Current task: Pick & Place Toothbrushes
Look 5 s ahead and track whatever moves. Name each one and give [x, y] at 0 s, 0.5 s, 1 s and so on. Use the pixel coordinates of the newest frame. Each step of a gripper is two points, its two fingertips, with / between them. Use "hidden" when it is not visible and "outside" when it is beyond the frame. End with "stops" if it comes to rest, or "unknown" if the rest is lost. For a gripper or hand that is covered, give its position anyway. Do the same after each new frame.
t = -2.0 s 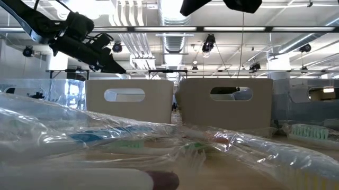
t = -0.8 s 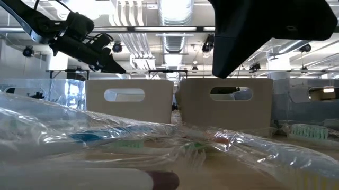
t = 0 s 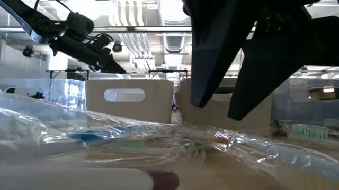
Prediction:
wrapped orange toothbrush with yellow bristles: [275, 155] [275, 156] [275, 156] [273, 154] [269, 147] [266, 109] [263, 54] [242, 11] [242, 2] [240, 11] [257, 13]
robot's right gripper: [200, 98]/[233, 112] [213, 123]/[244, 132] [215, 137]/[236, 143] [225, 148]/[231, 150] [226, 149]/[231, 150] [226, 109]/[228, 110] [218, 73]/[220, 75] [218, 18]/[220, 20] [245, 10]/[246, 11] [233, 19]/[234, 20] [240, 15]/[240, 15]

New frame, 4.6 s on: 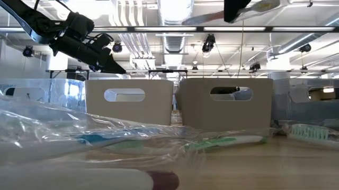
wrapped orange toothbrush with yellow bristles: [239, 13] [262, 13] [283, 20] [297, 48] [298, 64] [293, 73] [290, 78] [293, 90] [296, 106] [297, 115] [297, 118]
robot's right gripper: [230, 22]/[231, 22] [248, 6]/[249, 7] [276, 29]/[277, 29] [292, 58]/[293, 58] [290, 72]/[290, 73] [287, 79]/[288, 80] [285, 85]/[286, 85] [289, 94]/[289, 94] [293, 109]/[293, 109] [290, 116]/[291, 116] [291, 120]/[292, 119]

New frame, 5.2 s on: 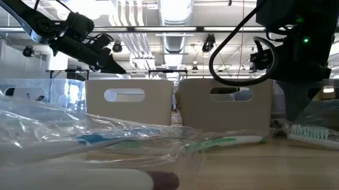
robot's right gripper: [290, 121]/[293, 119] [291, 115]/[296, 113] [276, 89]/[280, 90] [245, 53]/[246, 53] [228, 38]/[229, 38] [219, 53]/[220, 51] [194, 57]/[195, 57] [198, 79]/[197, 79] [202, 92]/[196, 90] [208, 106]/[200, 104] [211, 119]/[203, 117]

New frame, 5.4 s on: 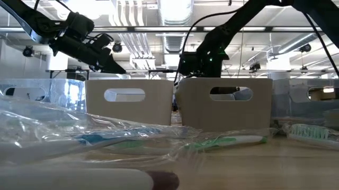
wrapped blue and white toothbrush: hidden hidden hidden [202, 74] [199, 43] [195, 13] [197, 16] [202, 28] [210, 41] [212, 57] [213, 74]
robot's right gripper: [210, 124]/[202, 122] [207, 122]/[206, 122] [205, 102]/[205, 102] [201, 74]/[200, 74] [194, 42]/[194, 42] [185, 6]/[185, 7] [191, 2]/[192, 3] [188, 25]/[189, 26] [195, 44]/[197, 45] [198, 60]/[200, 60] [201, 77]/[202, 77]

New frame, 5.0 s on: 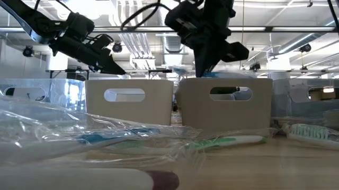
wrapped blue and white toothbrush: [213, 74] [217, 89] hidden hidden hidden hidden hidden hidden hidden hidden hidden
robot's right gripper: [201, 77]/[202, 77] [205, 85]/[206, 86] [207, 101]/[208, 102] [212, 114]/[213, 115] [201, 105]/[209, 109] [225, 82]/[233, 85] [259, 78]/[259, 78] [275, 87]/[275, 87] [260, 88]/[260, 89] [262, 77]/[262, 77] [235, 35]/[235, 35]

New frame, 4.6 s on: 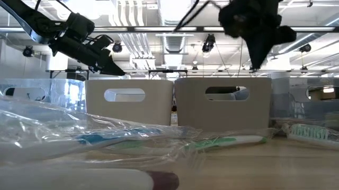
robot's left gripper: [121, 73]/[123, 72] [121, 73]/[123, 73] [121, 73]/[123, 73] [121, 73]/[123, 73] [121, 73]/[123, 73] [121, 73]/[123, 72] [122, 67]/[124, 66] [110, 49]/[105, 48] [78, 43]/[65, 43] [8, 32]/outside outside
robot's right gripper: [256, 68]/[256, 68] [231, 30]/[231, 30] [223, 18]/[223, 18] [245, 26]/[245, 26] [263, 34]/[263, 34] [263, 40]/[263, 40] stops

